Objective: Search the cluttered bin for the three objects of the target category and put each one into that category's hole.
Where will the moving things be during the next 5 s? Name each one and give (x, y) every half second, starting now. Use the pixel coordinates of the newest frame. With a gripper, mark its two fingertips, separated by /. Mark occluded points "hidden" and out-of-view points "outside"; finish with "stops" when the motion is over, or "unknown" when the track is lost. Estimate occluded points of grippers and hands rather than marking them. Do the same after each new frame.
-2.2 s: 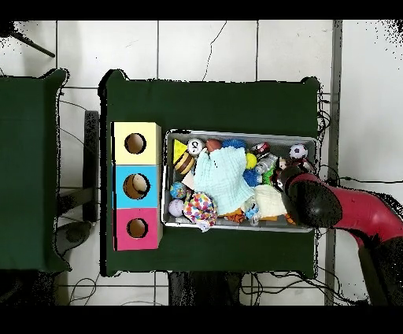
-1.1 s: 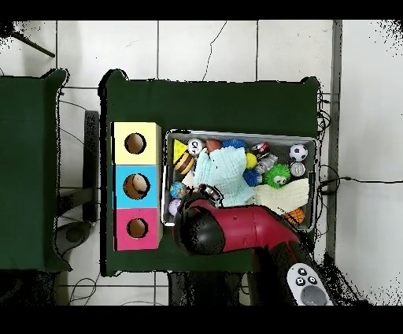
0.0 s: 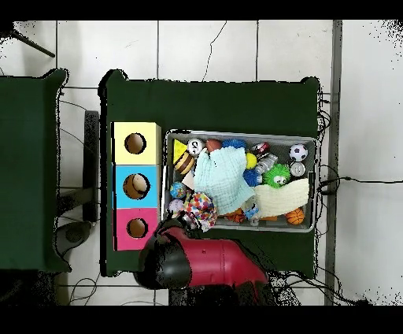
small plush keychain doll: (172, 224) (159, 223) (151, 226) (140, 229) (138, 231) (147, 226) (142, 222) (139, 221) (135, 221) (134, 228) (137, 229)
gripper: (178, 218)/(181, 215) (165, 215)/(168, 213) (163, 220)/(166, 218) (145, 230)/(148, 228) (146, 231)/(149, 229) (154, 224)/(157, 223) (150, 221)/(153, 220) (145, 217)/(148, 215) (140, 218)/(143, 217) (137, 227)/(141, 226) (143, 228)/(147, 226)

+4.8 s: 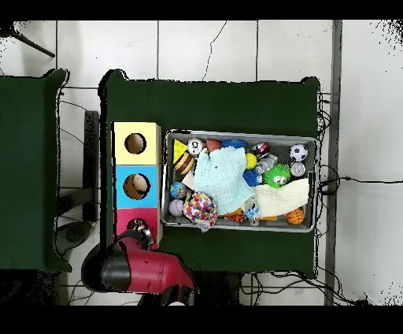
small plush keychain doll: (137, 229) (136, 227) (136, 226) (136, 226) (137, 226) hidden hidden hidden (130, 226) hidden hidden
gripper: (144, 230)/(147, 228) (143, 226)/(147, 224) (143, 225)/(147, 224) (143, 225)/(147, 224) (143, 224)/(147, 223) (143, 223)/(147, 223) (143, 223)/(147, 223) (143, 223)/(146, 223) (132, 223)/(135, 223) (144, 218)/(147, 218) (147, 216)/(150, 216)

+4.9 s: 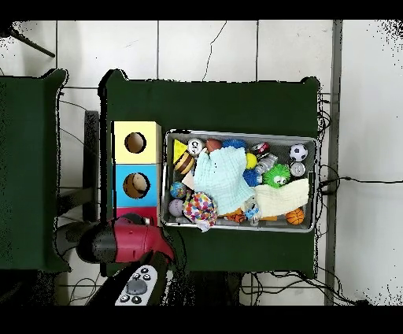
gripper: (147, 216)/(150, 216) (146, 216)/(150, 216) (145, 216)/(150, 216) (140, 221)/(147, 221) (133, 221)/(146, 221) (146, 213)/(161, 214) (157, 217)/(171, 217) (192, 220)/(204, 220) (186, 224)/(197, 223) stops

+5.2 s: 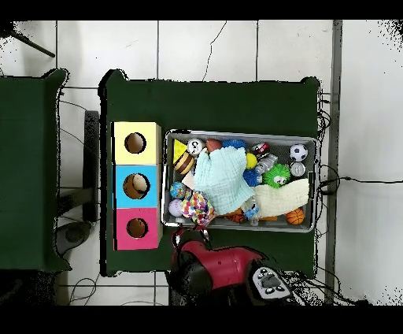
colorful polka-dot cloth: (197, 209) (200, 208) (202, 208) (207, 201) (210, 196) (227, 194) (262, 198) (274, 199) hidden (263, 192) (266, 191)
light blue cloth: (223, 180) (223, 180) (223, 179) (223, 179) (225, 178) (235, 177) (258, 175) (264, 173) (248, 171) stops
cream cloth: (281, 198) (281, 198) (281, 198) (281, 198) (281, 198) (281, 198) (276, 201) stops
gripper: (186, 224)/(197, 221) (190, 222)/(201, 220) (204, 219)/(216, 219) (204, 196)/(216, 193) (214, 185)/(214, 185) (234, 183)/(234, 183) (275, 194)/(275, 194) (273, 190)/(284, 184) (235, 178)/(244, 171) (255, 181)/(265, 175) (268, 179)/(279, 174)

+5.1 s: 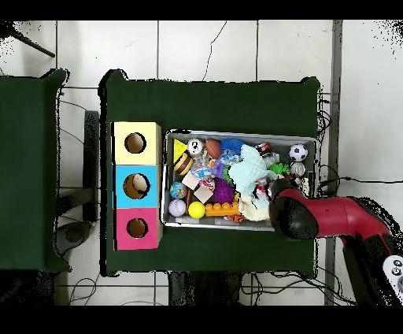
gripper: (272, 178)/(284, 173) (289, 183)/(302, 180) (288, 184)/(302, 180) (266, 182)/(280, 177) (255, 181)/(268, 176) (249, 186)/(262, 181) (246, 186)/(259, 180) (215, 163)/(227, 157) (206, 139)/(218, 133) (234, 131)/(247, 126) (234, 132)/(247, 127)

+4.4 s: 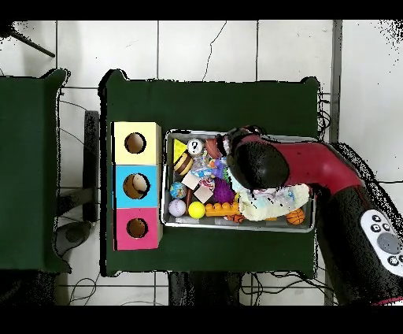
gripper: (227, 133)/(240, 128) (237, 130)/(250, 126) (220, 135)/(232, 130) (220, 139)/(232, 134) (224, 149)/(235, 144) (222, 157)/(233, 152) (208, 166)/(219, 160) (201, 172)/(212, 166) (210, 179)/(221, 173) (216, 180)/(226, 175) (218, 171)/(229, 166)

